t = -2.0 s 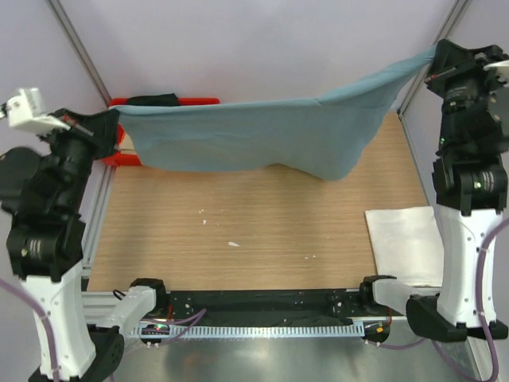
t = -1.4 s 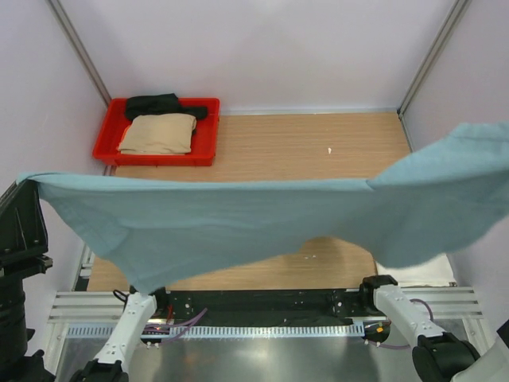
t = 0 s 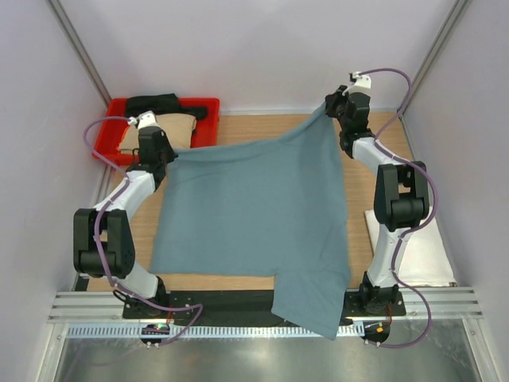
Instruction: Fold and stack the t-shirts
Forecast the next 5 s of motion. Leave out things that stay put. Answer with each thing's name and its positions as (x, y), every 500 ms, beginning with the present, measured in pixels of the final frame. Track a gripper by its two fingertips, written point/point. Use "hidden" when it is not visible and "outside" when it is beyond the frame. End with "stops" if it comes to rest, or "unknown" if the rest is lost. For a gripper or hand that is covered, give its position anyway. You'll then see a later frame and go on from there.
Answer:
blue-grey t-shirt: (262, 217) (260, 219) (237, 172) (234, 142) (262, 199) (250, 210) (176, 107) (170, 142) (201, 176) (238, 212) (270, 237)
robot's left gripper: (167, 149)/(168, 149) (154, 150)/(154, 150) (105, 108)/(105, 108) (8, 122)/(8, 121) (26, 130)/(26, 129) (126, 122)/(126, 122) (2, 108)/(2, 108) outside outside outside (149, 134)/(149, 134)
robot's right gripper: (328, 97)/(329, 97) (333, 104)/(334, 104) (373, 49)/(374, 49) (482, 28)/(483, 28) (484, 28)/(486, 28) (358, 80)/(359, 80) (405, 20)/(406, 21) (403, 15)/(404, 15) (445, 12)/(447, 12) outside (357, 80)/(358, 80)

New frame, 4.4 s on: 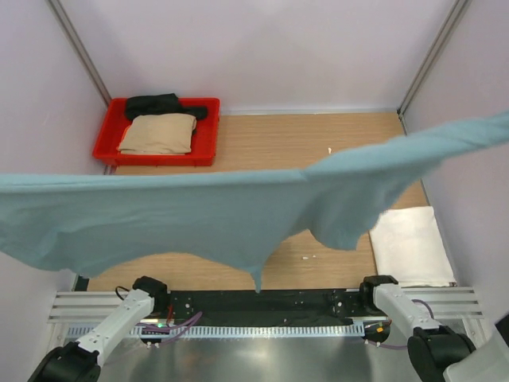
blue-grey t-shirt: (229, 205) (261, 231) (264, 238) (260, 234) (259, 234) (258, 238) (257, 243) (256, 246) stops
robot's left gripper: outside (95, 120)/(95, 120) (169, 156)/(169, 156) (159, 156)/(159, 156) (157, 165)/(157, 165) (160, 168)/(160, 168) (159, 174)/(159, 174) (155, 189)/(156, 189) (155, 199)/(155, 199) (153, 207)/(153, 207) (153, 209)/(153, 209)
robot's right gripper: outside (409, 39)/(410, 39) (330, 126)/(331, 126) (319, 112)/(320, 112) (308, 120)/(308, 120) (328, 133)/(329, 133) (339, 170)/(339, 170) (338, 191)/(339, 192) (338, 203)/(339, 203) (337, 217)/(338, 217) (336, 219)/(337, 219)

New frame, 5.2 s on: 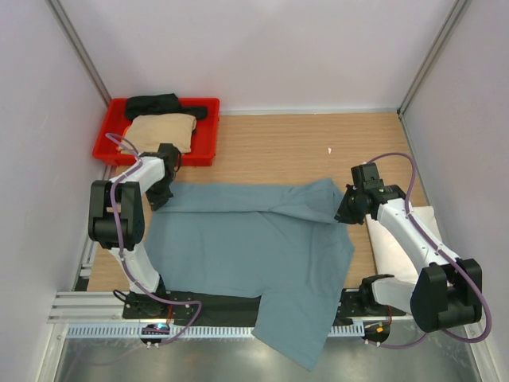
blue-grey t-shirt: (256, 250) (256, 250) (256, 250) (256, 251) (256, 251) (255, 251) (256, 251) (255, 249) (254, 247) (256, 240) (255, 240)
robot's left gripper: (153, 209)/(153, 209) (153, 201)/(153, 200) (153, 209)/(153, 209) (153, 210)/(153, 210) (148, 211)/(153, 210) (161, 194)/(163, 193) (174, 200)/(174, 200) (170, 199)/(170, 199) (169, 199)/(169, 199) (163, 200)/(174, 192) (154, 203)/(156, 201)
robot's right gripper: (336, 219)/(337, 220) (336, 219)/(337, 220) (336, 221)/(336, 222) (335, 234)/(336, 234) (326, 238)/(336, 242) (329, 183)/(347, 189) (327, 177)/(336, 181) (325, 177)/(328, 179) (335, 175)/(335, 175) (333, 152)/(344, 159) (321, 193)/(336, 201)

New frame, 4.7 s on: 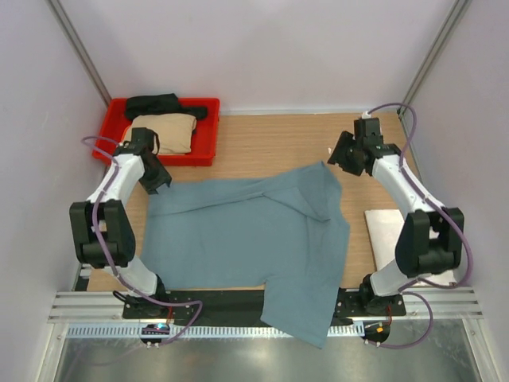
robot's left gripper: (158, 192)/(167, 186) (149, 219)/(149, 218) (151, 218)/(152, 215) (150, 217)/(153, 213) (151, 214)/(151, 214) (150, 214)/(150, 213) (149, 213)/(150, 213) (148, 213)/(148, 213) stops
robot's right gripper: (329, 162)/(343, 169) (318, 196)/(332, 205) (316, 196)/(330, 204) (316, 199)/(329, 207) (316, 206)/(330, 215) (322, 211)/(333, 219) (322, 215)/(328, 222) (327, 207)/(327, 207) (326, 196)/(326, 196) (321, 191)/(321, 191) (324, 201)/(324, 201)

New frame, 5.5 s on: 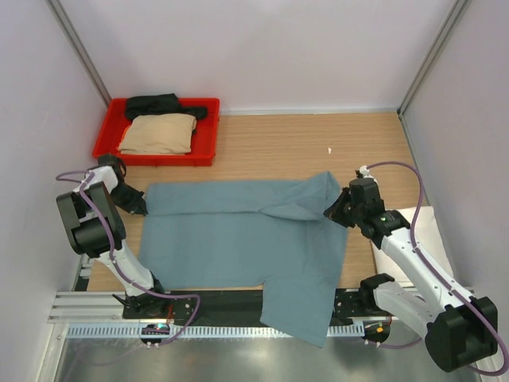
blue-grey t-shirt: (253, 242) (253, 242) (253, 242) (253, 242) (253, 242) (253, 242) (253, 242) (257, 232) (258, 227) stops
robot's left gripper: (145, 214)/(145, 214) (145, 214)/(145, 214) (138, 225)/(148, 212) (156, 185)/(157, 184) (163, 195)/(163, 195) (163, 195)/(163, 195) (163, 196)/(163, 196) (163, 196)/(163, 196) (159, 198)/(166, 190) (183, 191)/(190, 185) (206, 192)/(213, 188)
robot's right gripper: (326, 213)/(326, 213) (326, 221)/(326, 221) (319, 233)/(340, 239) (330, 170)/(341, 175) (322, 167)/(329, 171) (325, 172)/(328, 173) (336, 178)/(336, 178) (331, 160)/(331, 160) (338, 139)/(351, 144) (288, 184)/(301, 184) (288, 189)/(296, 189)

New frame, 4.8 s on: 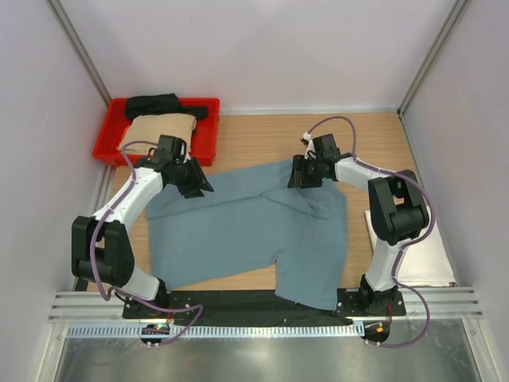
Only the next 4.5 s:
robot's left gripper: (204, 194)/(212, 189) (207, 192)/(214, 188) (214, 197)/(223, 194) (277, 206)/(283, 209) (274, 217)/(279, 221) stops
robot's right gripper: (289, 187)/(300, 187) (287, 190)/(289, 190) (279, 209)/(291, 208) (322, 204)/(329, 208) (325, 214)/(333, 218) (325, 215)/(332, 219) (325, 215)/(332, 220) (324, 216)/(330, 220) (324, 215)/(324, 215) (322, 203)/(322, 203)

